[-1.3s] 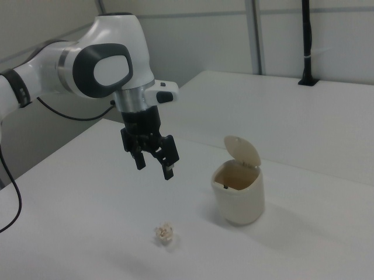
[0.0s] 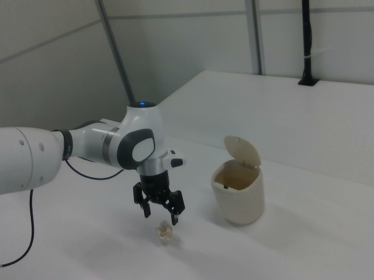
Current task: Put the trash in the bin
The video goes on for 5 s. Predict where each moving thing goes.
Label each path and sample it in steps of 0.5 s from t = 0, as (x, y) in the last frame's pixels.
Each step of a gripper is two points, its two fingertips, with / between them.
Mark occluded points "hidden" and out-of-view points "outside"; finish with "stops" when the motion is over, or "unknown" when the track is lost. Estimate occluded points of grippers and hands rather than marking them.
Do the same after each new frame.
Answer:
crumpled paper ball: (164, 233) (168, 221) (172, 209) (186, 198) (208, 187) (230, 177) hidden hidden hidden hidden hidden
gripper: (175, 223)/(150, 217) (173, 234)/(152, 229) (170, 227)/(163, 225) (198, 179)/(189, 176) (222, 158)/(213, 155) (232, 157)/(217, 152) (227, 160)/(204, 152) (201, 166)/(178, 156) (177, 163)/(154, 152) stops

